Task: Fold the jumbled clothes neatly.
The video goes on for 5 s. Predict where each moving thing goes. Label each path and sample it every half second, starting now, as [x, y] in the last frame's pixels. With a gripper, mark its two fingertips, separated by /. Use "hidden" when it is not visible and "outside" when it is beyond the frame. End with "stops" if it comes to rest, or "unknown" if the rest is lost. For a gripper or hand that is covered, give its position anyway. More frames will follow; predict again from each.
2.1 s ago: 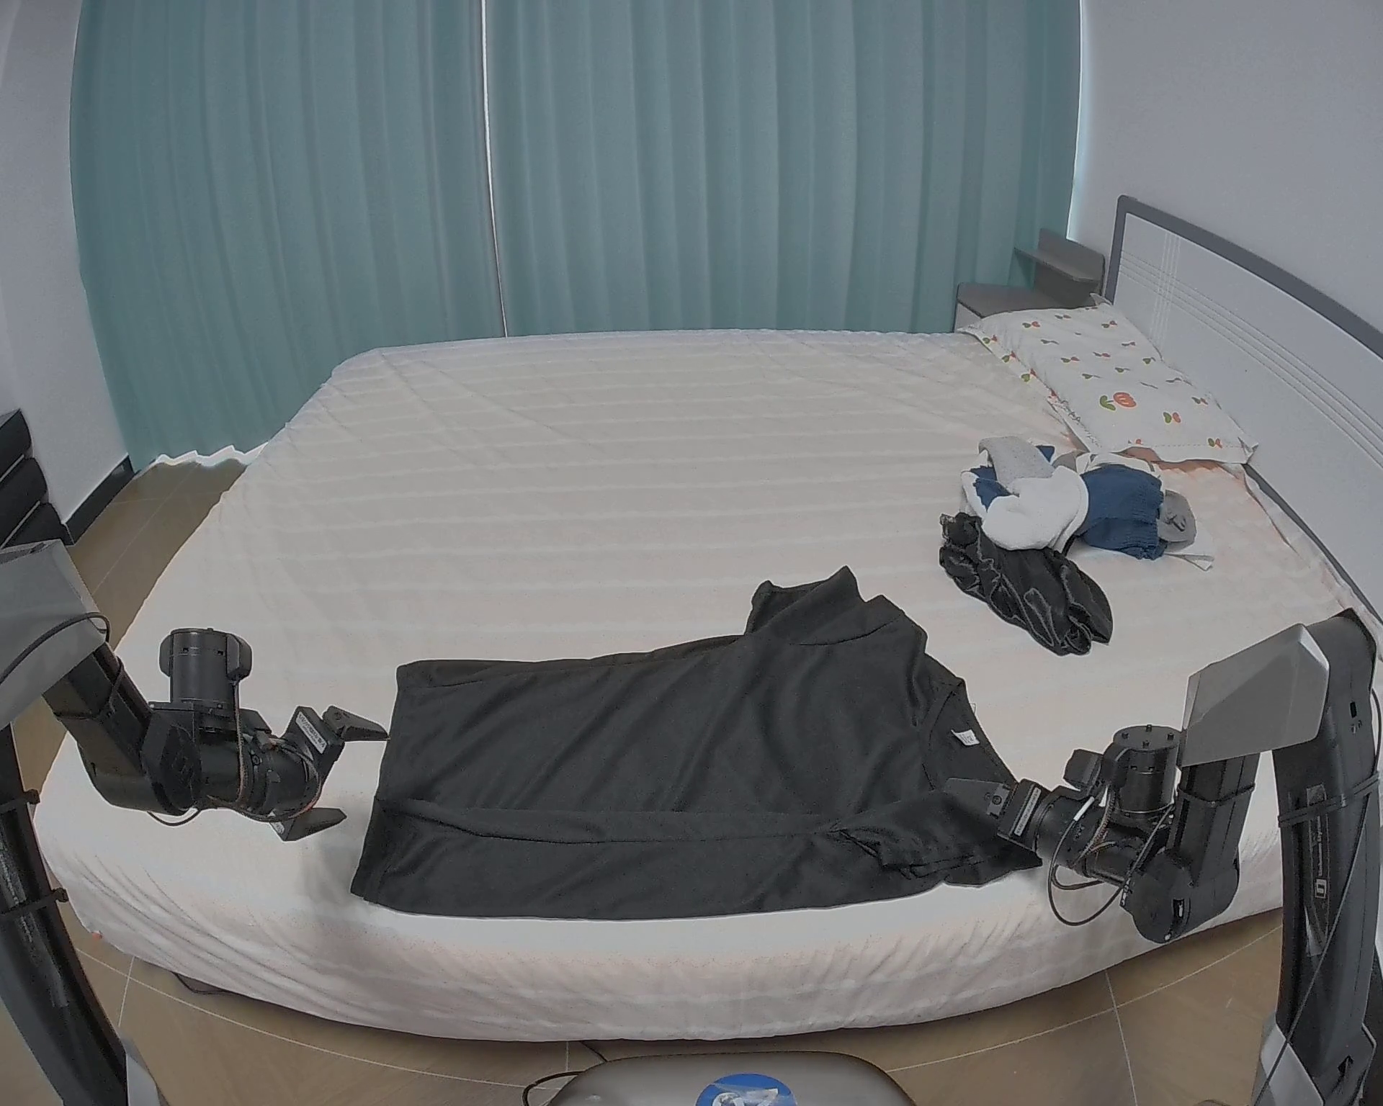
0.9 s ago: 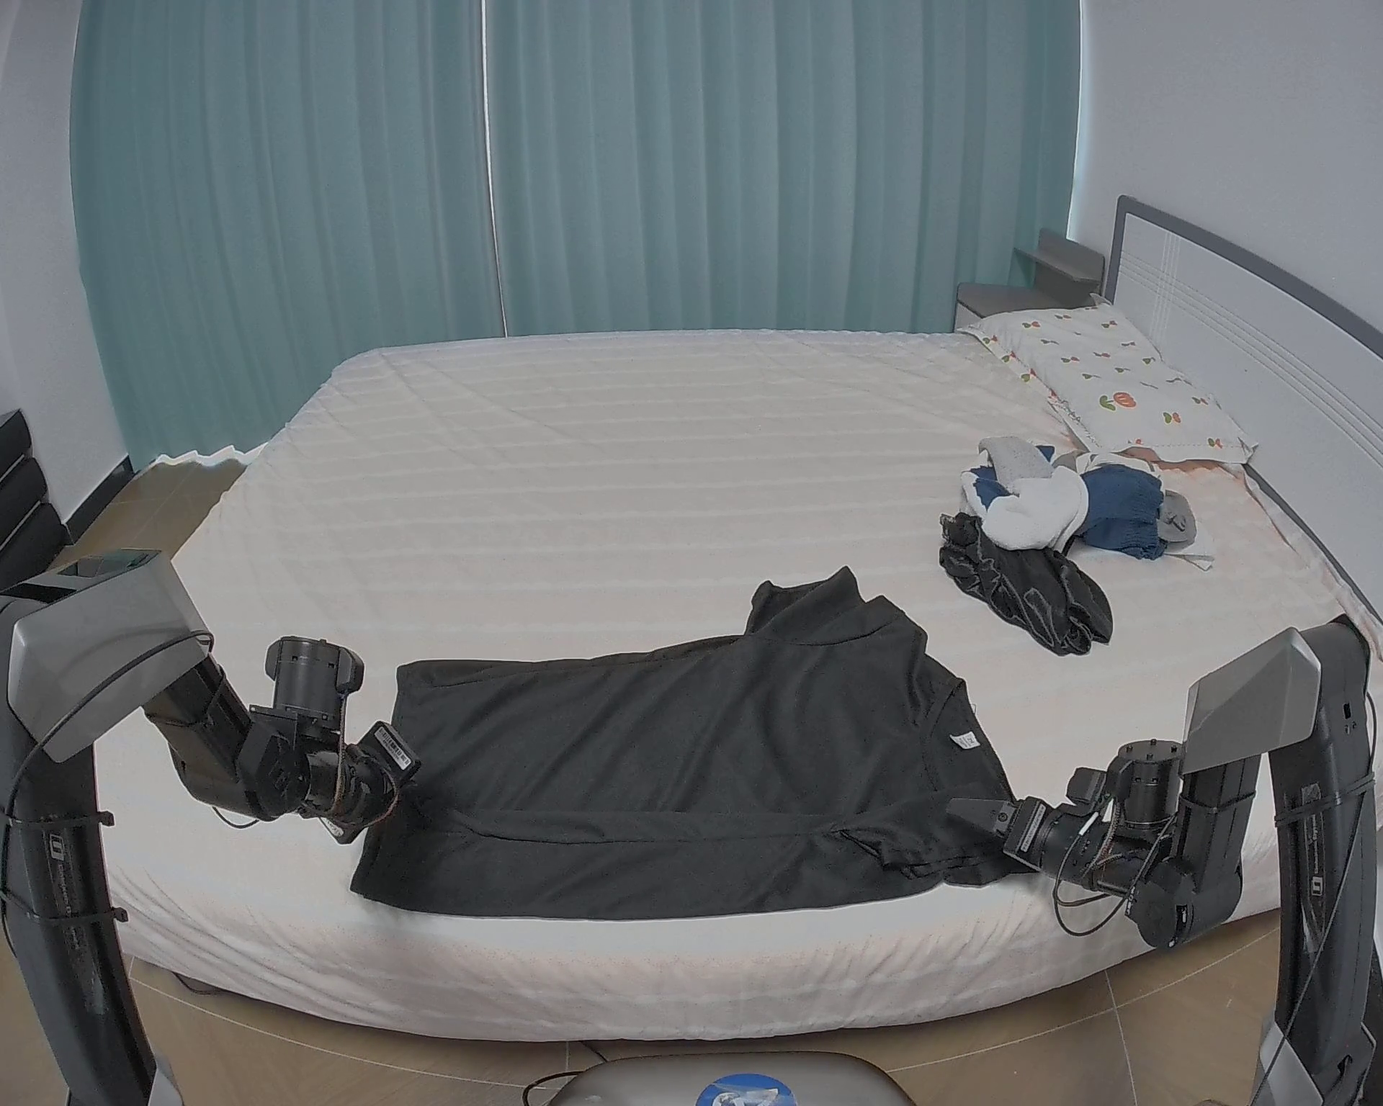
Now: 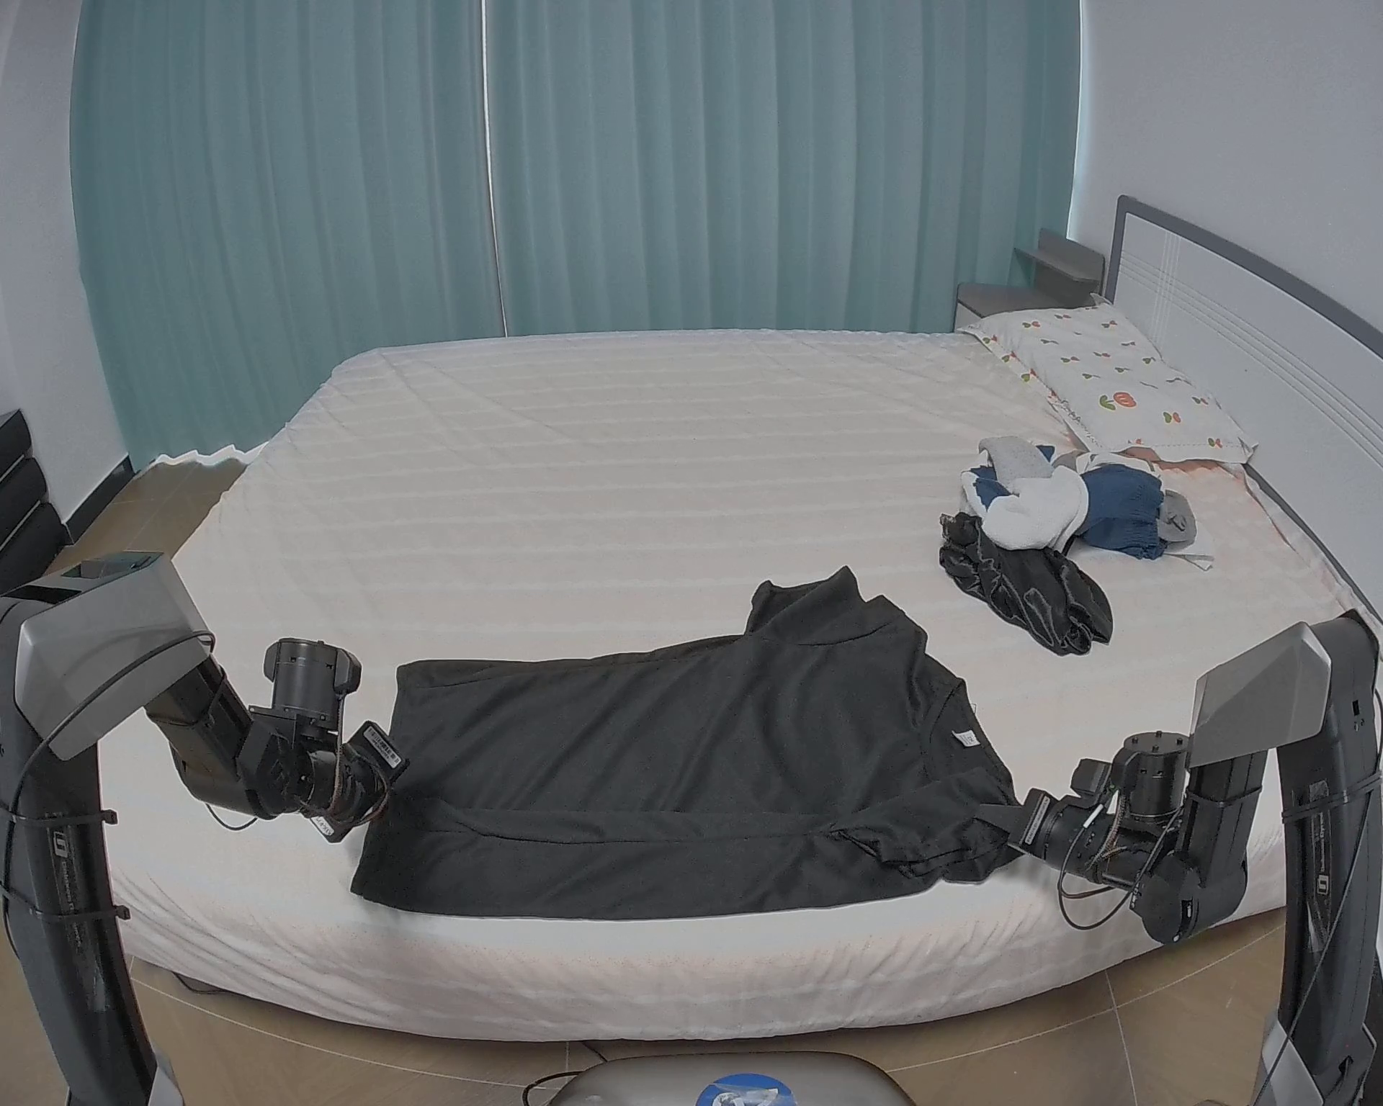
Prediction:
black T-shirt: [711, 773] [713, 771] [713, 773] [713, 789] [716, 823] [694, 832] [676, 833] stops
robot's left gripper: [387, 786]/[390, 783] [385, 790]/[388, 786] [360, 810]/[405, 756] [333, 794]/[366, 708] [327, 796]/[359, 709] [328, 793]/[359, 706] [328, 778]/[359, 691] [342, 751]/[371, 663] [322, 750]/[349, 661] [318, 766]/[346, 675] [316, 761]/[344, 670]
robot's right gripper: [984, 804]/[988, 807] [996, 793]/[1000, 795] [974, 774]/[1019, 807] [1007, 715]/[1040, 772] [1012, 709]/[1046, 767] [1011, 716]/[1044, 773] [1009, 721]/[1042, 778] [1005, 724]/[1040, 781] [994, 740]/[1030, 795] stops

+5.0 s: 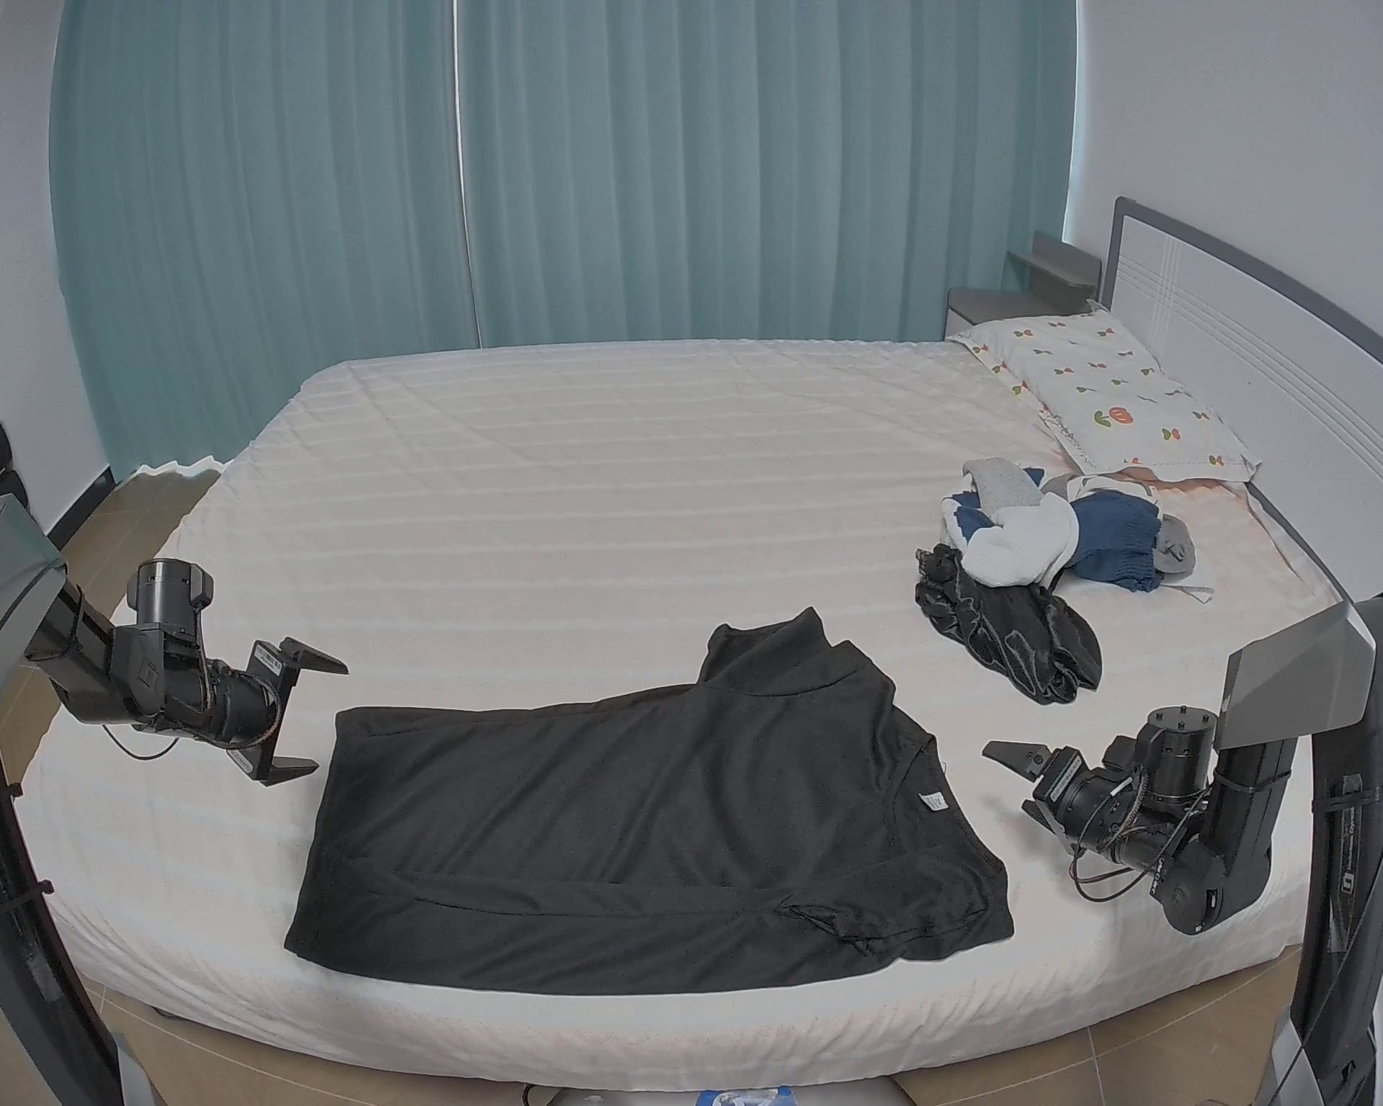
black T-shirt: [666, 836] [698, 834] [712, 839] stops
robot's left gripper: [316, 761]/[344, 670] [316, 757]/[344, 667] [337, 724]/[376, 645] [376, 706]/[428, 650] [378, 718]/[430, 667] [375, 724]/[427, 678] [382, 732]/[430, 693] [401, 722]/[404, 720] stops
robot's right gripper: [991, 744]/[1027, 799] [990, 743]/[1026, 797] [984, 740]/[1021, 794] [976, 754]/[1014, 808] [971, 765]/[1008, 818] [969, 767]/[1008, 820] [970, 766]/[1008, 818] [943, 726]/[991, 769] [904, 633]/[964, 669] [883, 631]/[945, 659] [889, 642]/[925, 658]

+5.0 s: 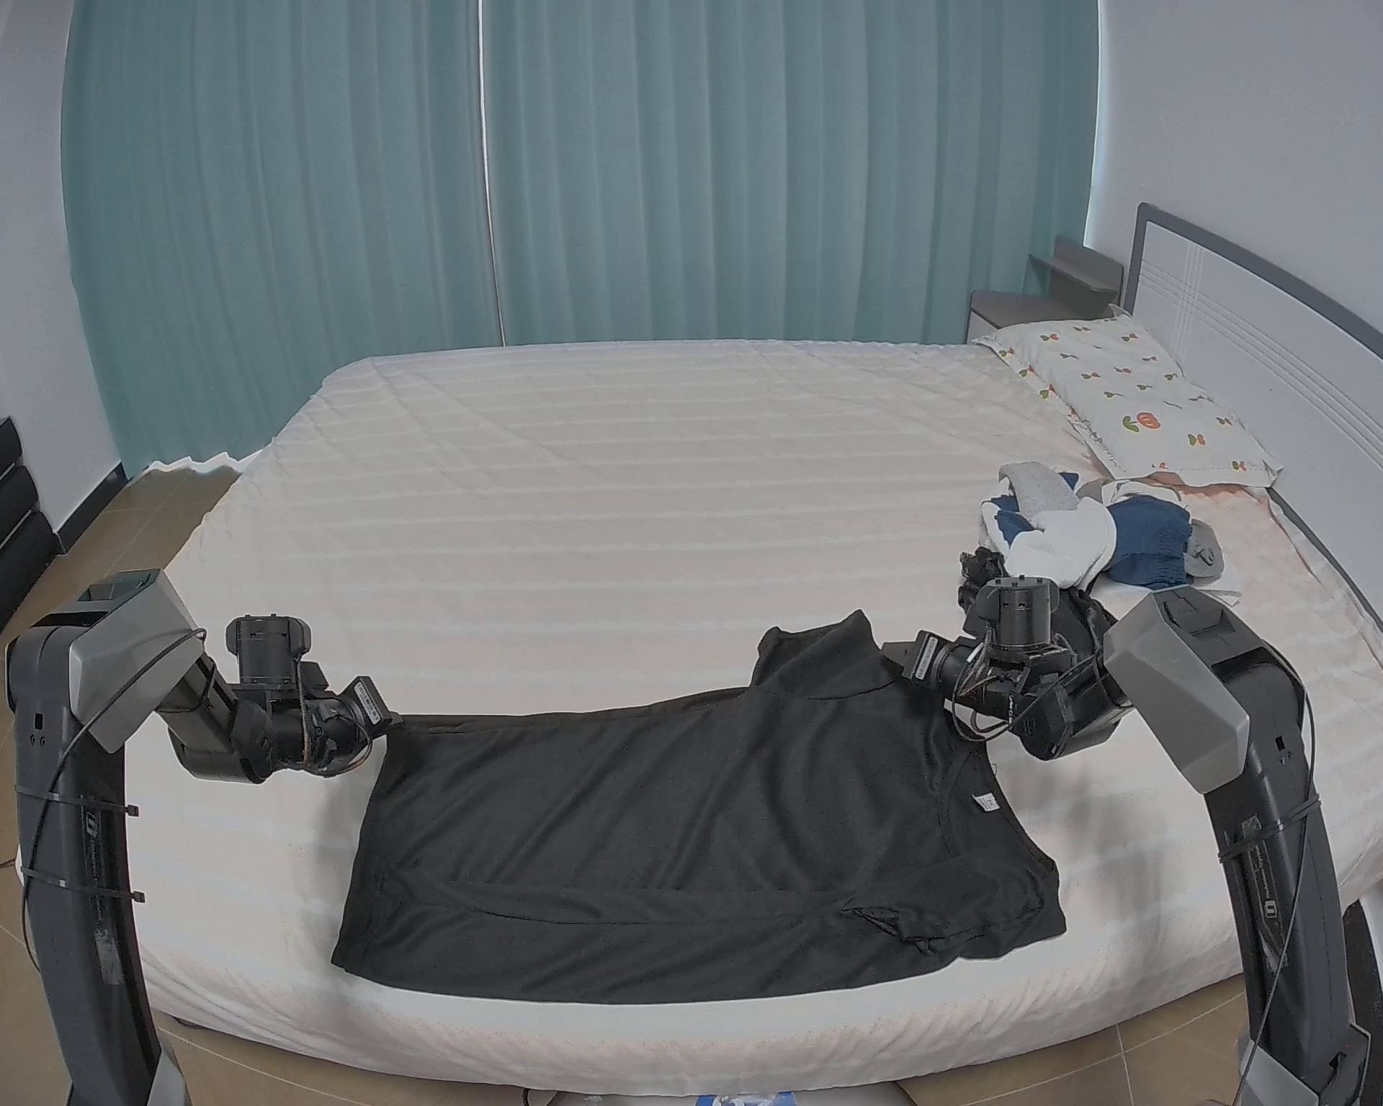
black T-shirt: [715, 840] [706, 831] [696, 816] [690, 802] [691, 806] [689, 812] [691, 809] [691, 817] [693, 829] [696, 842] [700, 851]
robot's left gripper: [397, 722]/[400, 719] [396, 719]/[399, 716] [359, 652]/[361, 648] [354, 653]/[357, 649] [353, 658]/[356, 654] [344, 671]/[347, 667] [351, 660]/[354, 657] [356, 674]/[359, 670] [352, 691]/[355, 688] [348, 715]/[351, 713] [346, 757]/[349, 756]
robot's right gripper: [889, 642]/[925, 658] [923, 641]/[927, 642] [934, 590]/[937, 592] [930, 596]/[934, 597] [942, 628]/[946, 630] [952, 635]/[955, 637] [953, 610]/[956, 611] [956, 642]/[959, 644] [958, 678]/[961, 680] [959, 713]/[962, 715] [964, 748]/[967, 749]

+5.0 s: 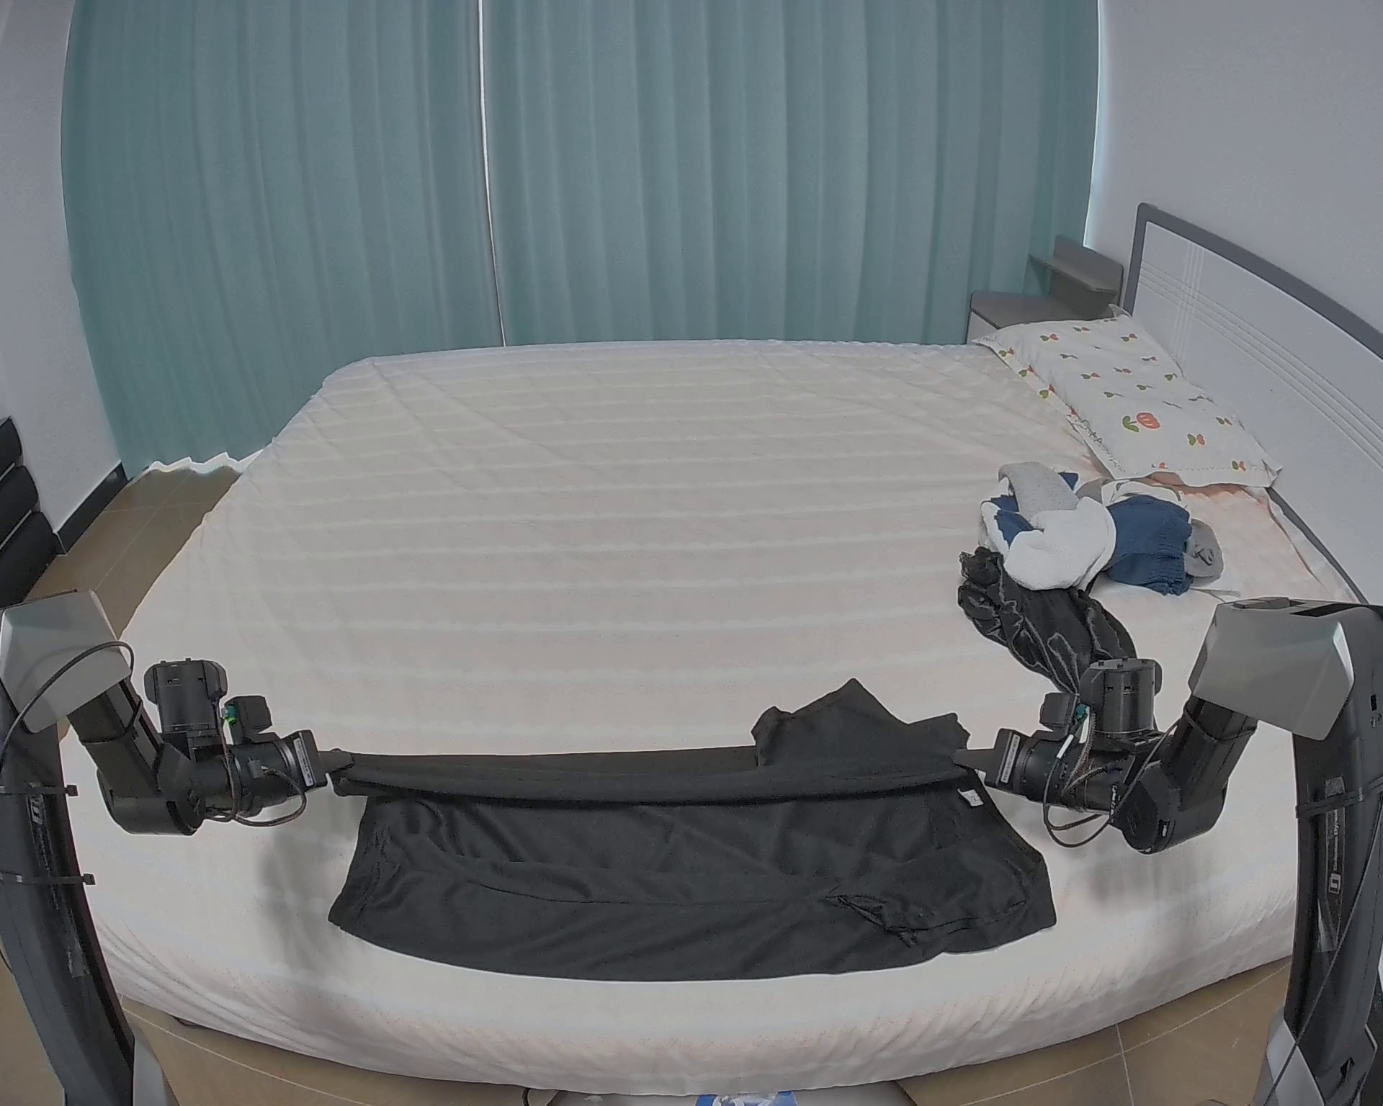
robot's left gripper: [346, 757]/[349, 756] [345, 788]/[348, 787] [342, 801]/[345, 800] [340, 814]/[343, 814] [336, 793]/[340, 792] [336, 767]/[340, 765] [337, 804]/[340, 804] [322, 817]/[363, 815] [306, 796]/[353, 770] [343, 764]/[396, 716] [353, 780]/[415, 742]
robot's right gripper: [964, 748]/[967, 749] [968, 786]/[972, 786] [971, 802]/[974, 802] [974, 813]/[977, 813] [980, 793]/[983, 793] [990, 799]/[992, 799] [988, 823]/[992, 823] [959, 834]/[1007, 832] [965, 760]/[1015, 769] [958, 729]/[997, 769] [957, 731]/[993, 776]

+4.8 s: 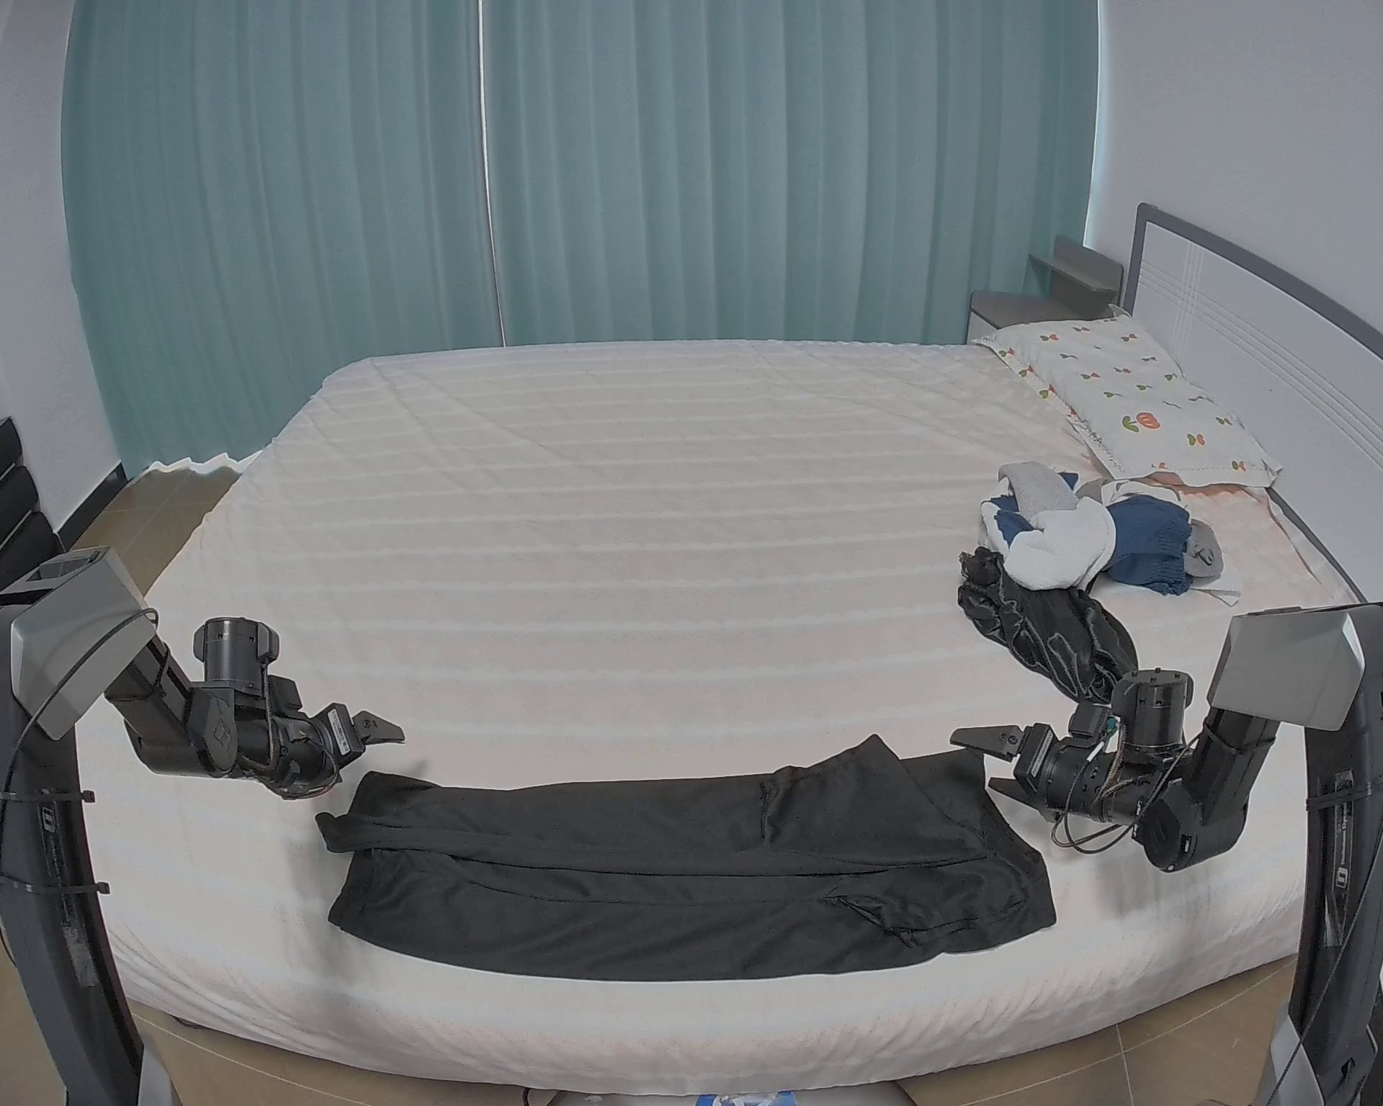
robot's left gripper: [341, 774]/[402, 735] [363, 782]/[423, 748] [368, 765]/[372, 763] [365, 761]/[369, 759] [361, 760]/[364, 758] [359, 754]/[363, 752] [361, 757]/[364, 754] [337, 779]/[395, 739] stops
robot's right gripper: [957, 730]/[994, 775] [956, 734]/[993, 779] [957, 728]/[996, 773] [942, 724]/[983, 768] [968, 731]/[971, 733] [974, 706]/[976, 709] [975, 701]/[977, 704] [968, 672]/[1006, 715] [897, 729]/[953, 746] [876, 748]/[926, 757] [929, 763]/[932, 764]

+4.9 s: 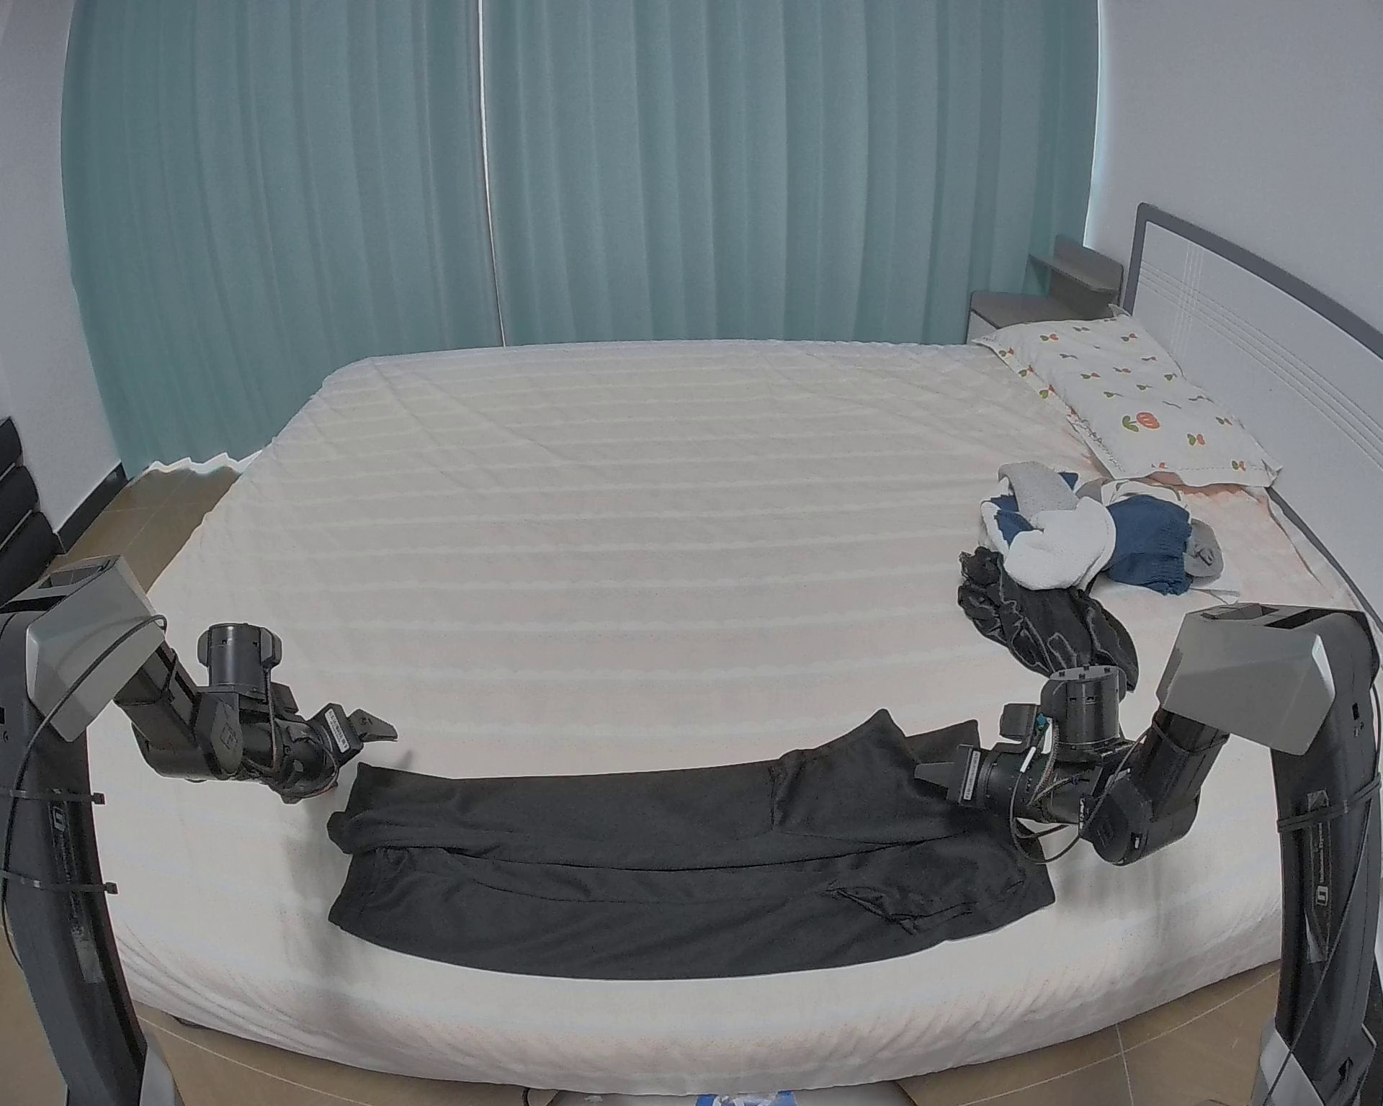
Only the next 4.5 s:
robot's left gripper: [336, 778]/[394, 733] [336, 779]/[394, 734] [336, 779]/[394, 734] [334, 777]/[392, 731] [304, 764]/[364, 709] [327, 850]/[391, 788] [341, 861]/[405, 799] [347, 846]/[395, 802] [362, 798]/[366, 794] [361, 795]/[365, 791]
robot's right gripper: [920, 765]/[924, 765] [949, 765]/[953, 766] [958, 770]/[961, 771] [928, 759]/[986, 779] [937, 725]/[992, 780] [927, 752]/[982, 814] [930, 762]/[986, 823] [920, 766]/[977, 828] [891, 778]/[950, 843] [888, 770]/[941, 827]

